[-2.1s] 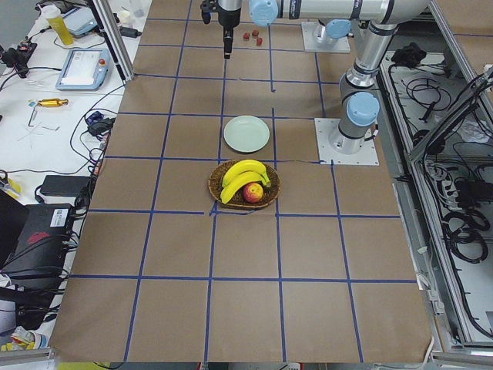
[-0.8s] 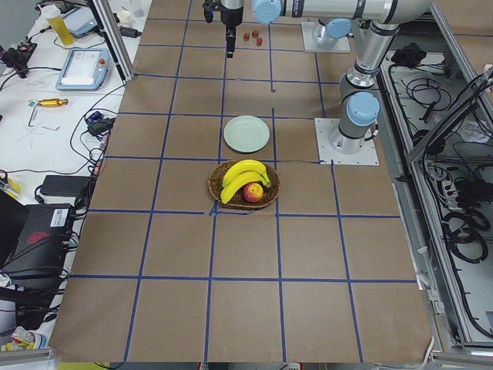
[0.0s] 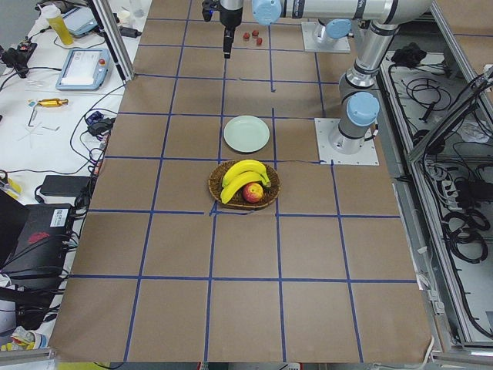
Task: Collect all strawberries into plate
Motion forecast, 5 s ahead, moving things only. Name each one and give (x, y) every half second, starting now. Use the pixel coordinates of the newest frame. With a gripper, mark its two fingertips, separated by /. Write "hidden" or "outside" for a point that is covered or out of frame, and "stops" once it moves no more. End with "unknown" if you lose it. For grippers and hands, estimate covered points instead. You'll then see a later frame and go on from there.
red strawberry: (259, 42) (259, 42) (259, 42) (259, 42) (259, 42) (259, 42) (250, 48) (244, 57) (250, 68) (256, 79) (260, 87)
robot's right gripper: outside outside (242, 25)/(242, 15) (256, 41)/(257, 31) (258, 47)/(259, 37) (258, 46)/(258, 42) (247, 47)/(248, 43) (242, 73)/(243, 69) (254, 88)/(255, 84) (258, 89)/(259, 81) (238, 64)/(241, 54)

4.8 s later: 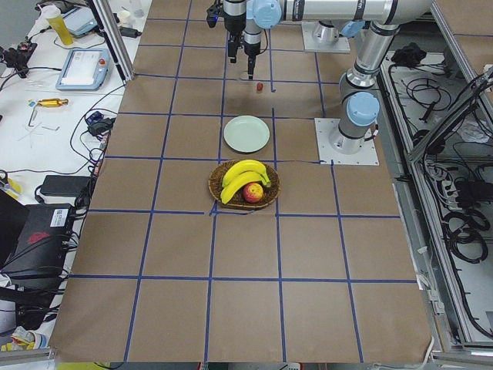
red strawberry: hidden hidden (246, 36) (246, 36) (246, 36) hidden hidden hidden hidden (239, 86) (239, 86)
robot's right gripper: (245, 74)/(248, 64) (235, 48)/(237, 39) (242, 35)/(240, 26) (248, 40)/(245, 31) (249, 40)/(247, 34) (243, 38)/(242, 34) (234, 54)/(234, 51) (234, 79)/(235, 76) (239, 88)/(241, 83) (234, 78)/(238, 68) (233, 47)/(235, 37)

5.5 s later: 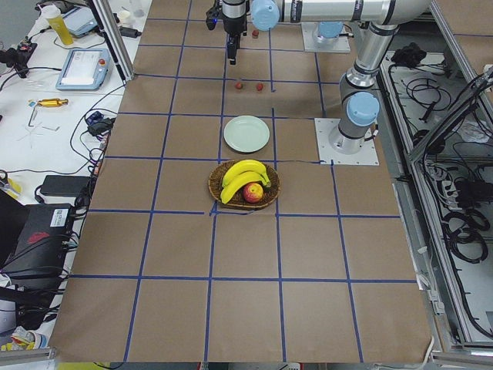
red strawberry: (255, 33) (255, 33) (255, 33) (252, 41) (247, 58) (242, 74) (246, 89) (246, 99) stops
robot's right gripper: (247, 37)/(247, 27) (254, 39)/(253, 29) (257, 39)/(256, 34) (250, 38)/(250, 34) (236, 55)/(238, 51) (241, 78)/(243, 75) (247, 96)/(249, 92) (246, 96)/(249, 88) (235, 55)/(238, 45) (237, 15)/(237, 4) outside

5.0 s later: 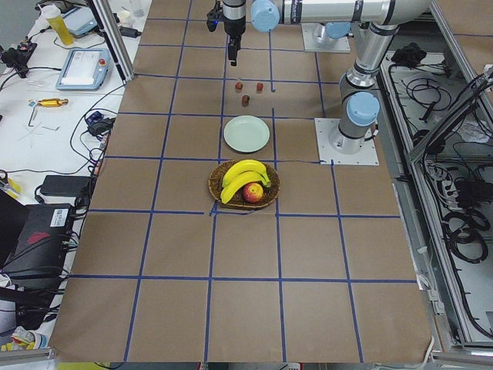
red strawberry: (246, 99) (246, 99) (246, 99) (246, 99) (244, 98) (240, 98) (239, 106) (244, 132) (239, 142) stops
robot's left gripper: (234, 66)/(237, 51) (230, 77)/(233, 62) (234, 93)/(237, 80) (244, 104)/(246, 92) (246, 104)/(247, 98) (238, 99)/(239, 94) (241, 119)/(243, 114) (244, 127)/(247, 116) (236, 101)/(237, 87) (236, 91)/(237, 79) (238, 94)/(239, 84)

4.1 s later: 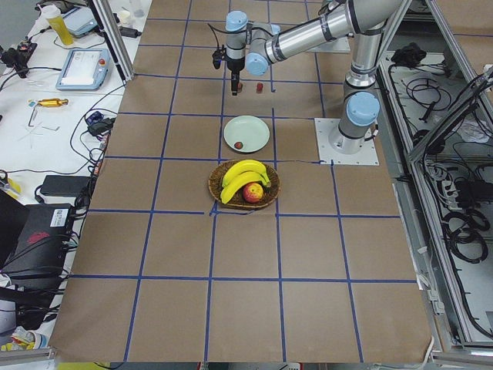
red strawberry: (239, 86) (239, 86) (239, 86) (240, 97) (242, 107) (251, 122) (261, 138) stops
robot's left gripper: (235, 94)/(236, 81) (237, 92)/(238, 80) (238, 93)/(239, 86) (237, 92)/(237, 88) (239, 108)/(240, 104) (249, 134)/(250, 128) (242, 114)/(245, 102) (252, 90)/(253, 79) (256, 92)/(257, 81) (257, 92)/(258, 86) (250, 99)/(251, 95)

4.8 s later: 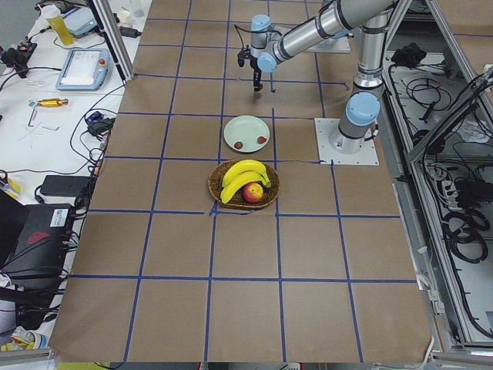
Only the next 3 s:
red strawberry: (259, 87) (256, 100) (254, 114) (251, 127) stops
robot's left gripper: (254, 93)/(255, 89) (247, 115)/(248, 110) (247, 126)/(249, 115) (235, 111)/(238, 97) (222, 78)/(225, 63) (222, 65)/(224, 49) (224, 66)/(223, 50)

